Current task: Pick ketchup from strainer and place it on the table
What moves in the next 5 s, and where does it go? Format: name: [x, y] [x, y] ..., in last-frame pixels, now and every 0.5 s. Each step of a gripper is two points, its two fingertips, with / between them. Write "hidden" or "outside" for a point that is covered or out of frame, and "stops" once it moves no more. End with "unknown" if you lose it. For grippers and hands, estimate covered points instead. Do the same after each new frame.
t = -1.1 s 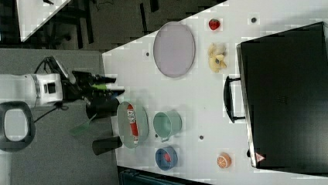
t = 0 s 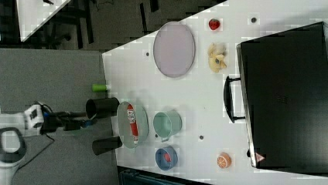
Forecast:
red ketchup bottle: [132, 123] [132, 123] [132, 123] [133, 122] [134, 122] [130, 120] [120, 118] [119, 108] [121, 95] [166, 91] [191, 94]
black robot gripper: [88, 114]/[96, 122] [95, 129]/[105, 130] [111, 127]/[119, 125] [121, 126]/[129, 125] [127, 125]/[135, 124] [128, 124]/[136, 122] [119, 123]/[127, 121] [116, 112]/[126, 113] [115, 99]/[128, 103] [158, 93]/[169, 102] [165, 87]/[176, 99]

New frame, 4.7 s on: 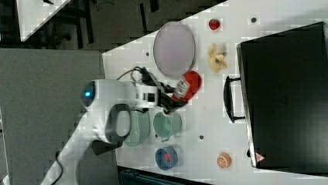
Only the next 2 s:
red ketchup bottle: [185, 89] [195, 97] [205, 105] [211, 109] [211, 109]
black robot gripper: [177, 90]/[187, 102] [156, 84]/[167, 98] [134, 78]/[147, 93] [116, 78]/[127, 96] [100, 84]/[107, 106]

